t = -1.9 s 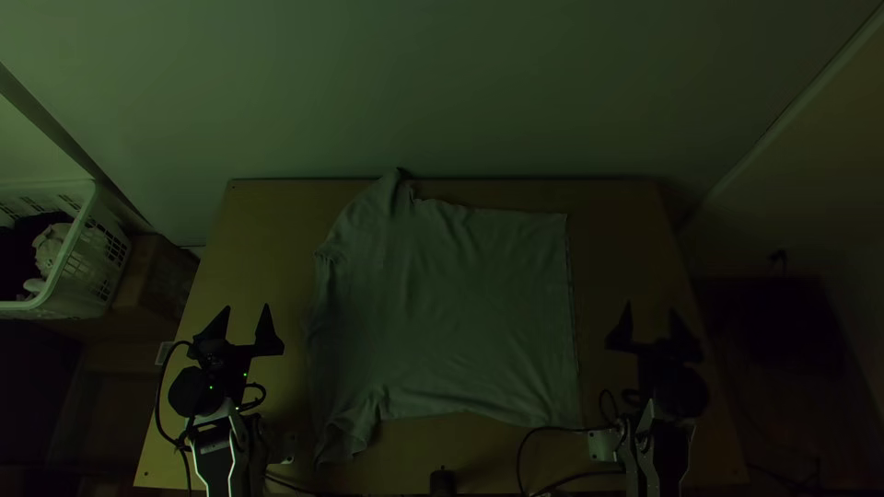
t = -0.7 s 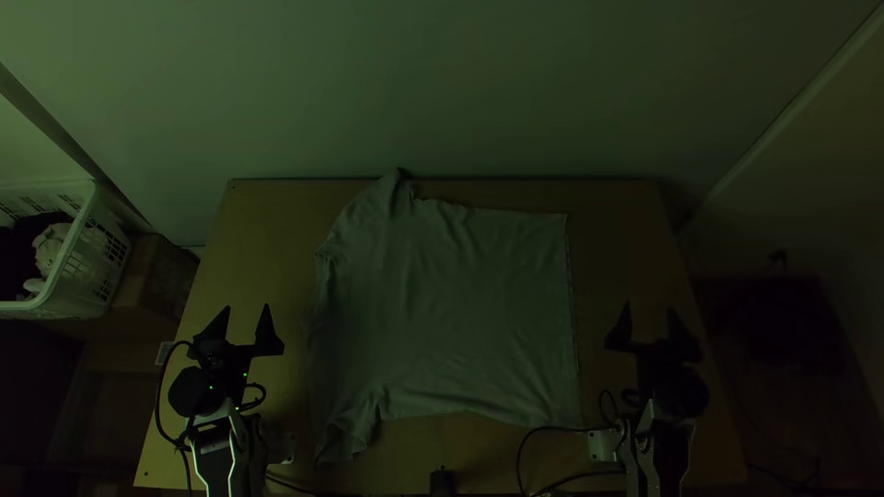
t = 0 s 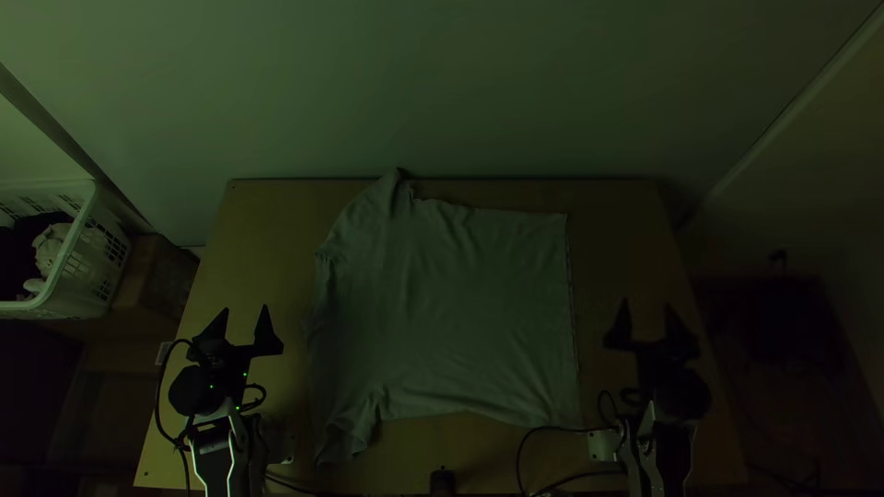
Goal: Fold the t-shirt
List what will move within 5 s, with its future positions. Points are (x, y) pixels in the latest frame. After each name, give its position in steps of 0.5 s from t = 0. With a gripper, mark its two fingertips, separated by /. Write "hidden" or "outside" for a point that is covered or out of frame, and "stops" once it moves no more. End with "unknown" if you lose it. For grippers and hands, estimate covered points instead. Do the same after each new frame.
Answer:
robot's left gripper: (227, 309)/(270, 306) (201, 252)/(248, 249) (217, 187)/(262, 187) (262, 168)/(301, 168) (310, 171)/(344, 169) (335, 183)/(367, 182) (343, 196)/(372, 199) (345, 198)/(375, 201) (338, 187)/(369, 190) (334, 184)/(366, 187) (328, 186)/(360, 188)
robot's right gripper: (622, 297)/(666, 303) (638, 252)/(687, 257) (632, 196)/(679, 200) (608, 172)/(652, 176) (583, 183)/(623, 189) (580, 189)/(618, 196) (576, 195)/(614, 202) (571, 202)/(607, 208) (557, 204)/(591, 211) (549, 206)/(581, 214) (544, 210)/(575, 217)

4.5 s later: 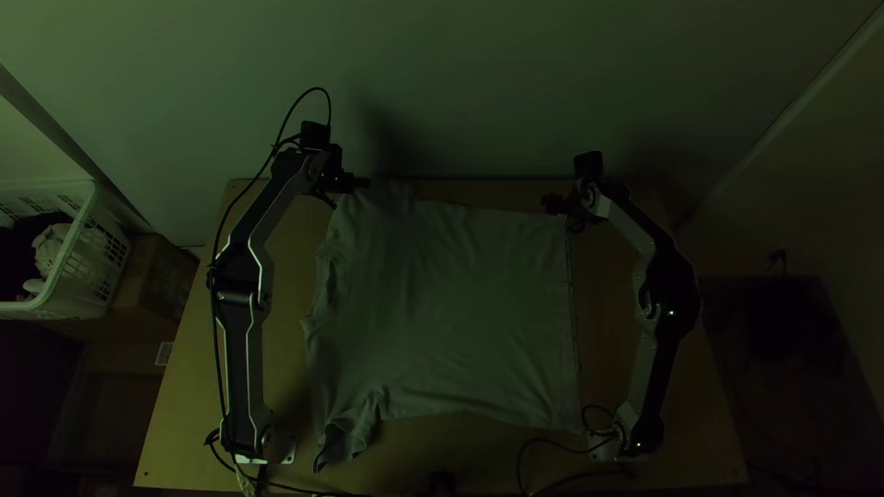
robot's left gripper: (334, 184)/(366, 186) (328, 186)/(360, 188) (327, 186)/(359, 188) (323, 176)/(323, 176) (324, 189)/(324, 189) (319, 213)/(319, 213) (314, 240)/(314, 240) (296, 273)/(330, 272) (286, 273)/(322, 274) (288, 332)/(326, 336) (284, 387)/(324, 385)
robot's right gripper: (549, 207)/(581, 214) (544, 210)/(575, 217) (546, 204)/(579, 208) (544, 181)/(577, 185) (545, 193)/(578, 195) (553, 200)/(589, 202) (556, 226)/(593, 227) (560, 248)/(597, 248) (575, 256)/(614, 257) (585, 311)/(627, 311) (568, 332)/(609, 327)

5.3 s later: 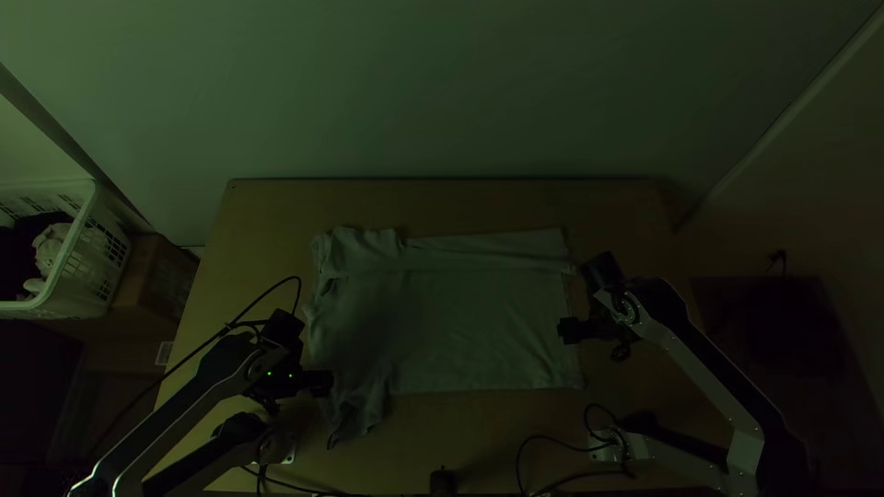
grey t-shirt: (437, 318) (437, 318) (437, 317) (437, 315) (437, 313) (435, 297) (437, 286) (438, 276) (439, 269) stops
robot's left gripper: (290, 393)/(329, 392) (303, 387)/(340, 395) (300, 375)/(338, 379) (293, 363)/(331, 366) (288, 353)/(326, 353) (287, 332)/(325, 332) (295, 300)/(326, 298) (317, 265)/(317, 265) (305, 247)/(334, 243) (304, 245)/(330, 232) (295, 272)/(314, 261)
robot's right gripper: (568, 334)/(609, 329) (569, 344)/(610, 340) (563, 370)/(603, 365) (558, 388)/(596, 382) (551, 377)/(588, 371) (553, 333)/(591, 331) (548, 287)/(585, 288) (540, 259)/(575, 261) (541, 248)/(574, 250) (550, 227)/(586, 231) (567, 218)/(606, 223)

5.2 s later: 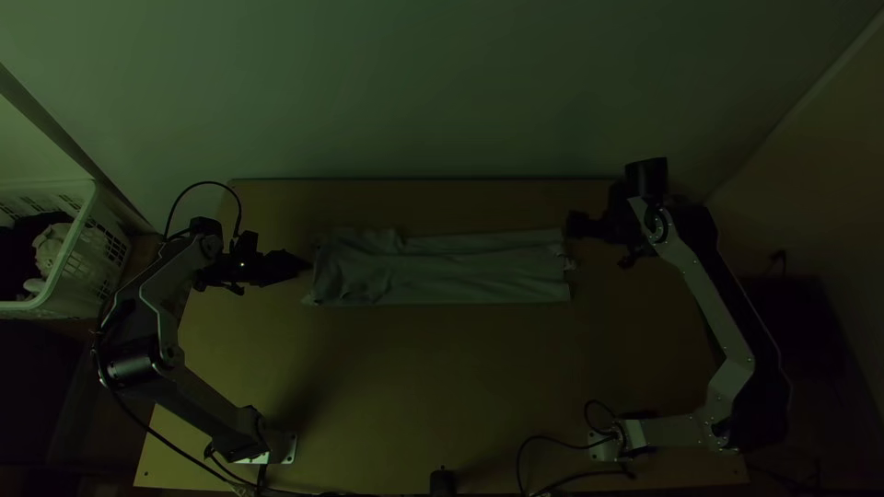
grey t-shirt: (439, 268) (439, 268) (439, 268) (440, 268) (427, 269) (356, 276) (337, 274) (364, 272) (388, 272) stops
robot's left gripper: (296, 275)/(313, 266) (303, 280)/(318, 270) (322, 276)/(337, 265) (340, 272)/(364, 267) (328, 281)/(356, 276) (244, 287)/(274, 277) (224, 270)/(261, 265) (299, 254)/(337, 259) (351, 250)/(388, 257) (401, 244)/(436, 254) (407, 240)/(441, 248)
robot's right gripper: (564, 225)/(603, 230) (566, 244)/(606, 248) (566, 247)/(606, 250) (570, 251)/(610, 254) (570, 263)/(610, 265) (583, 264)/(624, 268) (584, 267)/(624, 270) (595, 270)/(636, 276) (603, 280)/(644, 287) (600, 293)/(640, 300) (606, 298)/(647, 305)

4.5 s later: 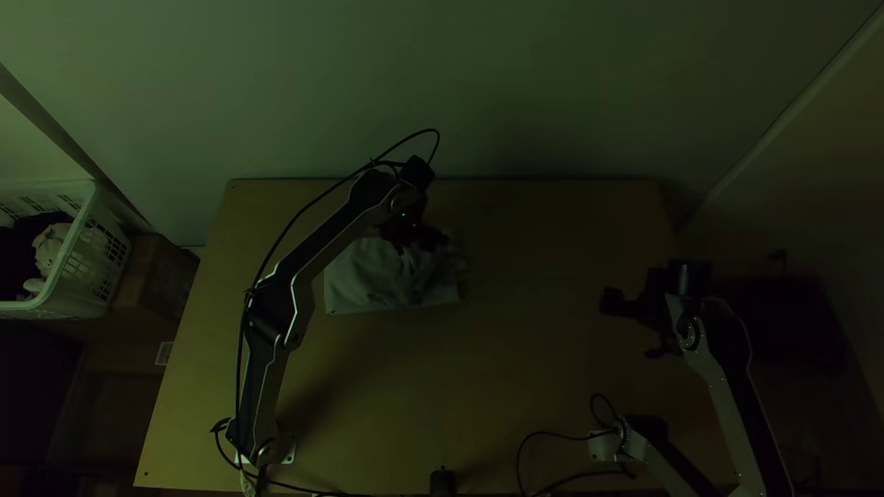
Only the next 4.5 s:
robot's left gripper: (401, 244)/(436, 254) (407, 240)/(441, 248) (351, 214)/(388, 219) (265, 189)/(310, 191) (180, 239)/(234, 236) (169, 292)/(224, 287) (197, 297)/(246, 290) (212, 307)/(256, 299) stops
robot's right gripper: (600, 293)/(640, 300) (606, 298)/(647, 305) (615, 280)/(657, 286) (680, 228)/(736, 236) (690, 247)/(749, 255) (693, 282)/(757, 288) (663, 292)/(720, 297) (637, 290)/(684, 296) (623, 293)/(666, 299) (619, 297)/(661, 303)

